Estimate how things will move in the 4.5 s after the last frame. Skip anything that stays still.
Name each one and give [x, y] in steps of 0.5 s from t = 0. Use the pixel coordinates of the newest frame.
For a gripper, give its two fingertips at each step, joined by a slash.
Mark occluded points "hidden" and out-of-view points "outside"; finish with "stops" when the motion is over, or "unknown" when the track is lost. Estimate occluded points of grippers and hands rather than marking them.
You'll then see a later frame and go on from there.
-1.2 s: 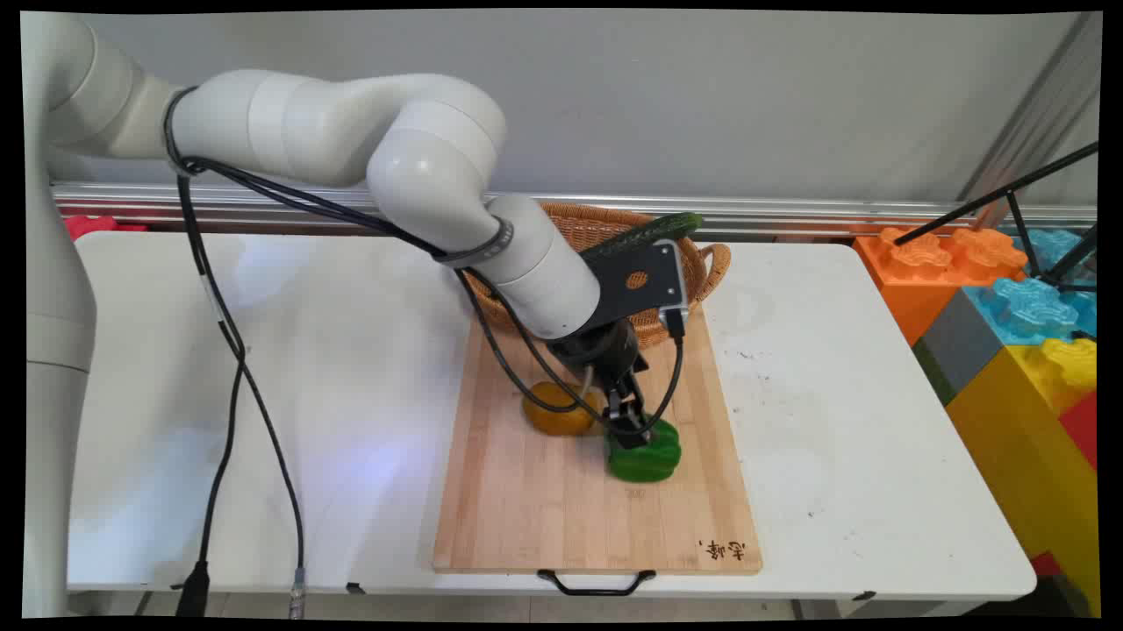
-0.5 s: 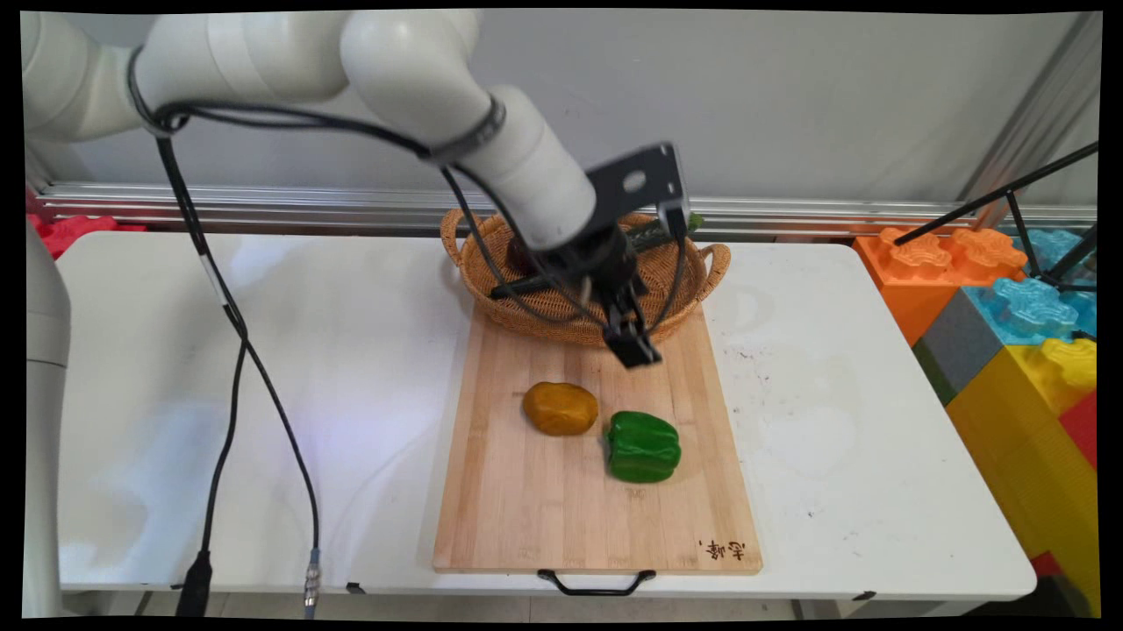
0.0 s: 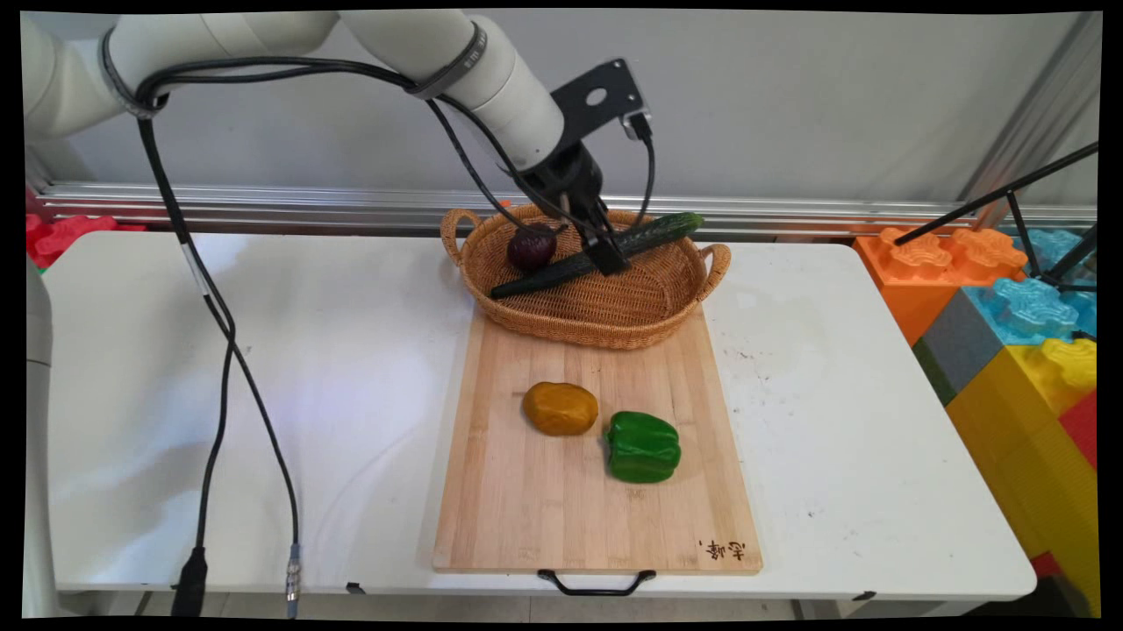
long green cucumber: [598, 254] [598, 254] [598, 254] [604, 253] [625, 244] [648, 239] [602, 331] [556, 425] [523, 494] [528, 502]
black robot gripper: [609, 273]/[623, 265] [598, 271]/[603, 254] [604, 277]/[599, 252] [613, 272]/[606, 248] [635, 262]/[629, 238] [658, 259]/[655, 234] [602, 353]/[608, 327] [545, 447]/[560, 421] [506, 520]/[525, 489] [506, 531]/[525, 496]

